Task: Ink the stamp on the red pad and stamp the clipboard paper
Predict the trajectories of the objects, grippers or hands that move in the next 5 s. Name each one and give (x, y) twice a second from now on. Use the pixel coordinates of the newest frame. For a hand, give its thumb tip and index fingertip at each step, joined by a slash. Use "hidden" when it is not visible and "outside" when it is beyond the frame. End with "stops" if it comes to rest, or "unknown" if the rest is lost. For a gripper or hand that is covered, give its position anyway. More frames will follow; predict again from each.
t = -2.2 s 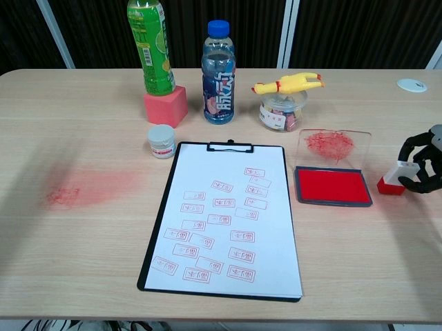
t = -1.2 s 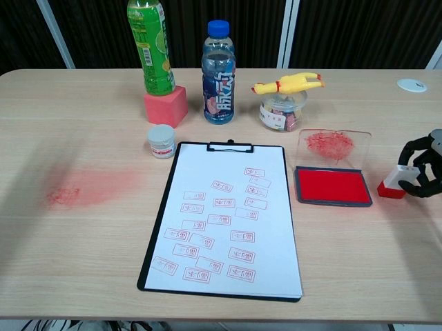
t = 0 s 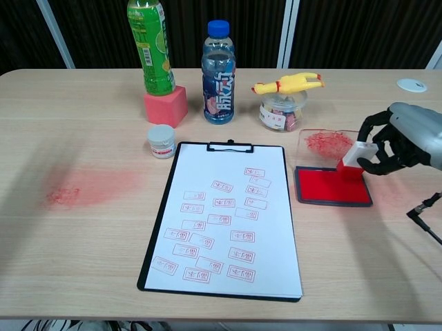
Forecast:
white and red stamp: (357, 159) (334, 169) (327, 172) (326, 174) (325, 173) (326, 174) (327, 176) (323, 171) (326, 175) (326, 177) (319, 166)
five-fingered robot hand: (360, 161)/(361, 143) (336, 170)/(336, 152) (327, 173)/(329, 156) (326, 176)/(328, 159) (325, 174)/(327, 157) (326, 175)/(328, 158) (326, 178)/(328, 161) (323, 172)/(325, 155) (326, 176)/(329, 159) (326, 179)/(329, 162) (319, 169)/(322, 151)

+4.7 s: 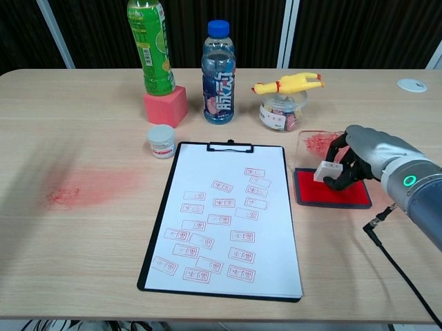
white and red stamp: (326, 177) (314, 159) (304, 177) (282, 207) (275, 217) (273, 218) (269, 216) (265, 216) stops
five-fingered robot hand: (326, 180)/(329, 163) (314, 161)/(317, 143) (304, 179)/(307, 160) (282, 210)/(286, 190) (275, 220)/(279, 201) (273, 222)/(277, 202) (268, 219)/(272, 200) (263, 219)/(268, 200) (262, 221)/(267, 202) stops

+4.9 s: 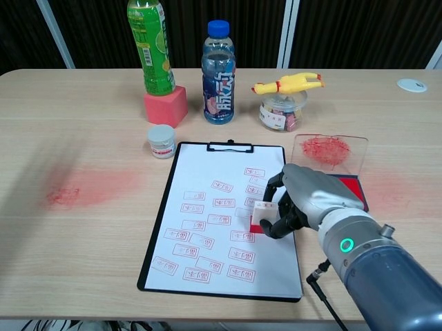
white and red stamp: (264, 218) (264, 218) (265, 218) (264, 217) (262, 198) (321, 165) (366, 169) (395, 182) (403, 192) (401, 198) (399, 199)
five-fingered robot hand: (262, 223)/(267, 203) (263, 224)/(268, 204) (264, 225)/(268, 205) (263, 224)/(268, 204) (261, 204)/(266, 182) (320, 171)/(325, 148) (365, 174)/(371, 152) (394, 187)/(400, 166) (402, 196)/(408, 176) (400, 202)/(406, 183) (398, 203)/(405, 184)

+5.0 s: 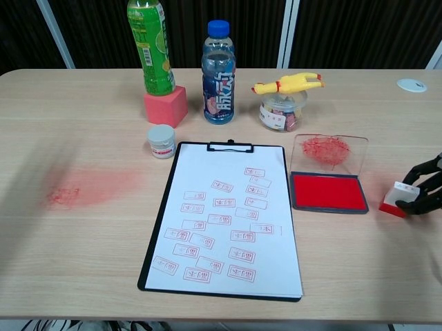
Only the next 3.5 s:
white and red stamp: (399, 199) (398, 202) (395, 202) stops
five-fingered robot hand: (398, 203)/(405, 184) (395, 207)/(403, 188) (392, 206)/(402, 187) (392, 207)/(401, 188) (390, 208)/(401, 189) (390, 211)/(400, 192) (389, 211)/(398, 188) (388, 216)/(398, 182)

